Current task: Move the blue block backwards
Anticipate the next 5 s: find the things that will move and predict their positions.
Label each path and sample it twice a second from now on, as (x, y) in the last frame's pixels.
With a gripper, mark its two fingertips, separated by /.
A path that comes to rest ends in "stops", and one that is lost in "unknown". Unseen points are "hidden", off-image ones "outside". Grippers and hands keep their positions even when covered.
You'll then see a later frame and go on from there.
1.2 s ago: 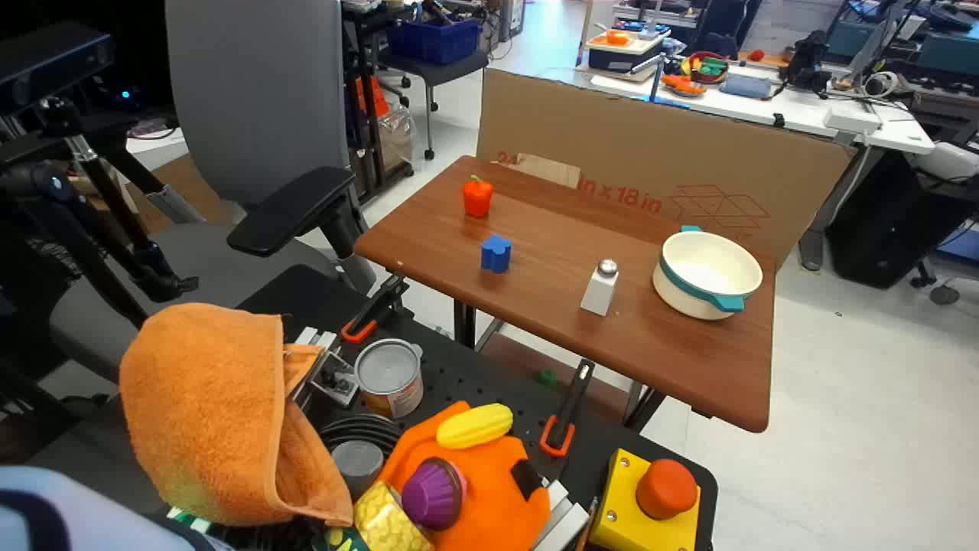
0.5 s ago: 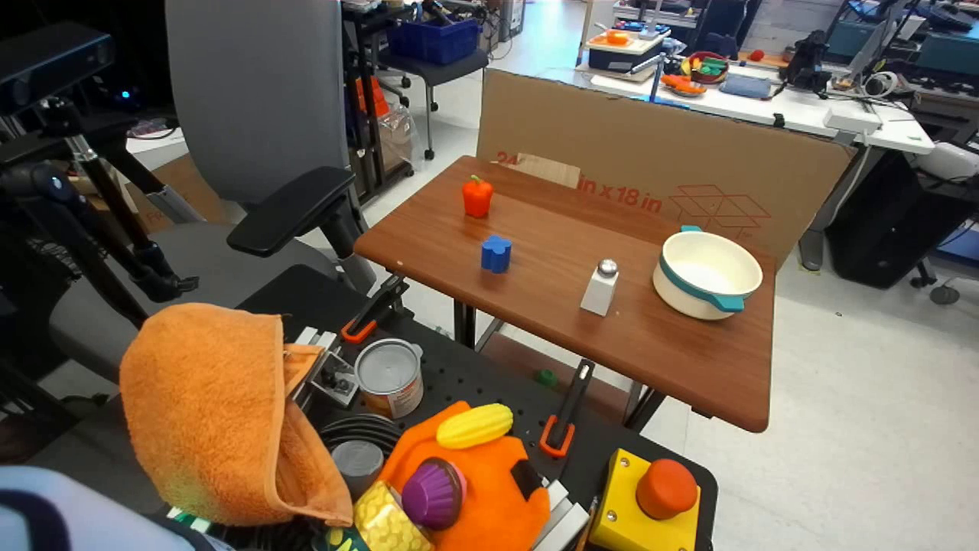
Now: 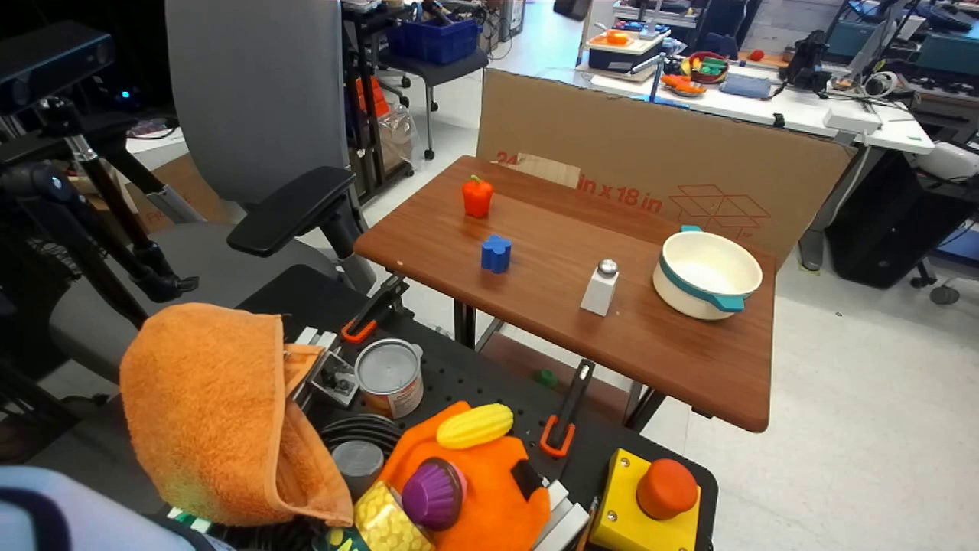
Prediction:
blue block: (496, 254) (496, 254) (496, 254) (496, 254) (496, 254) (496, 254) (495, 251) (522, 197) (592, 142) (605, 182) (595, 214)
gripper: (570, 16)/outside (520, 125)/(428, 89) (521, 200)/(453, 172) (518, 239)/(461, 212) (516, 252)/(466, 228) (520, 260)/(475, 237) (508, 263)/(483, 250) (518, 223)/(500, 213) (608, 143)/(591, 131) (618, 198)/(604, 187) (601, 228)/(588, 218)

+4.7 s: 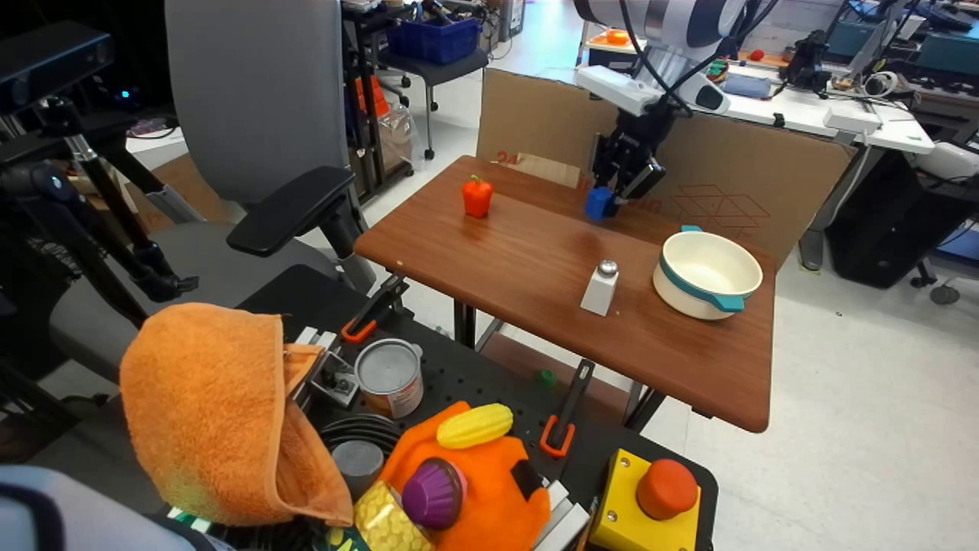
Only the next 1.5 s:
gripper: (608, 216)/(594, 205) (604, 228)/(590, 218) (608, 207)/(574, 186) (606, 198)/(570, 177)

